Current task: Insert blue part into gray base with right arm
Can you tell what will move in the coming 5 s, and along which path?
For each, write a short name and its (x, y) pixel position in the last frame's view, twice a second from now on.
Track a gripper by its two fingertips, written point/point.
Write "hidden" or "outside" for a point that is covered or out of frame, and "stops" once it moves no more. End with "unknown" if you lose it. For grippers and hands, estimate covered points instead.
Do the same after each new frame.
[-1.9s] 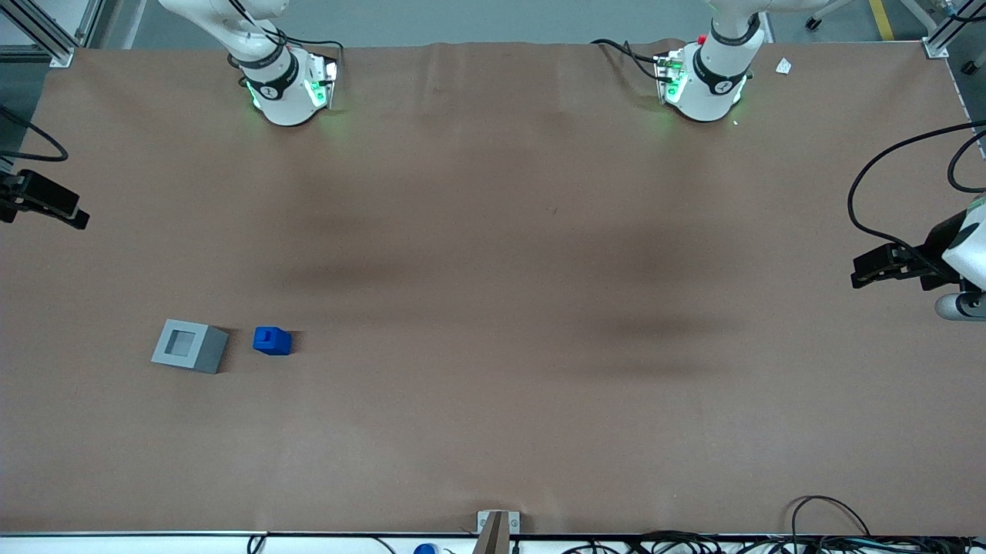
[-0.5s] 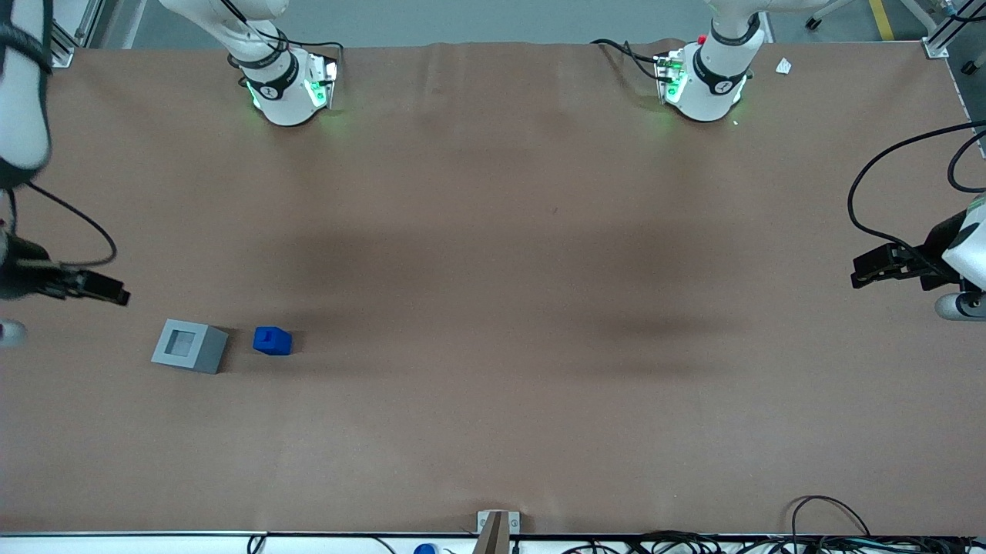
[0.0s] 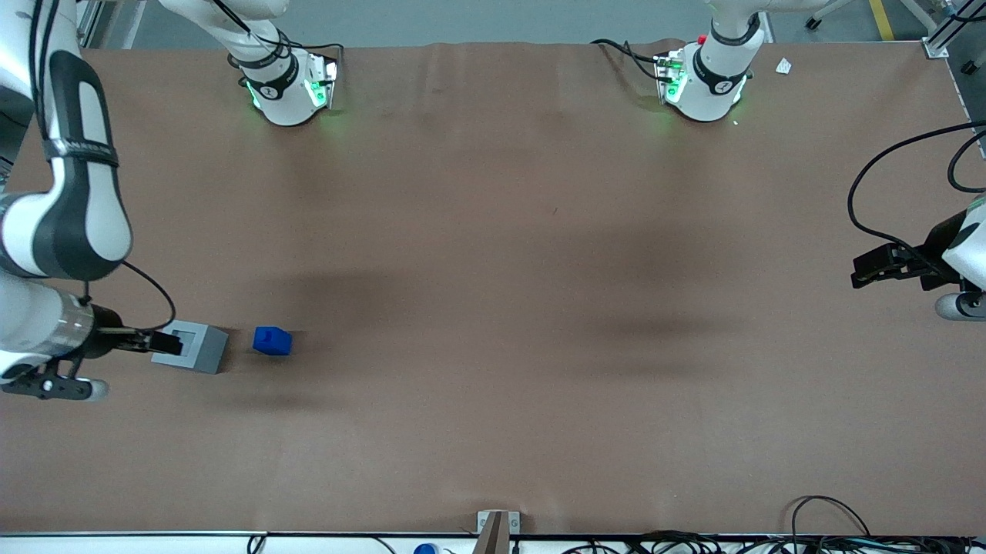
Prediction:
gripper: (129, 344)/(178, 349) (198, 353)/(242, 358) (226, 331)/(267, 335) (244, 329)/(285, 331) (251, 328)/(287, 331) (253, 336)/(286, 338) (256, 340)/(288, 343) (256, 335)/(288, 338) (256, 336)/(286, 339) (259, 336)/(281, 338) (251, 341)/(273, 342)

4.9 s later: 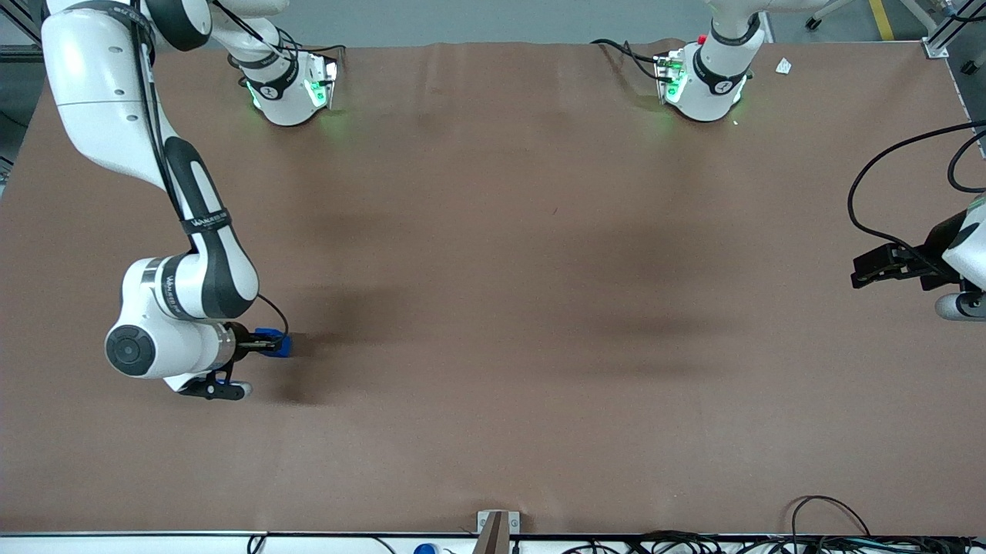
blue part: (271, 343) (201, 350) (170, 342) (172, 341) (172, 337) (171, 334) (170, 341) stops
gripper: (257, 338)/(278, 340) (183, 345)/(206, 350) (152, 335)/(174, 342) (151, 335)/(174, 338) (156, 330)/(179, 333) (153, 330)/(175, 333) (154, 338)/(176, 341) (158, 341)/(180, 344) (148, 349)/(187, 355) (101, 360)/(149, 365) (28, 294)/(89, 296)

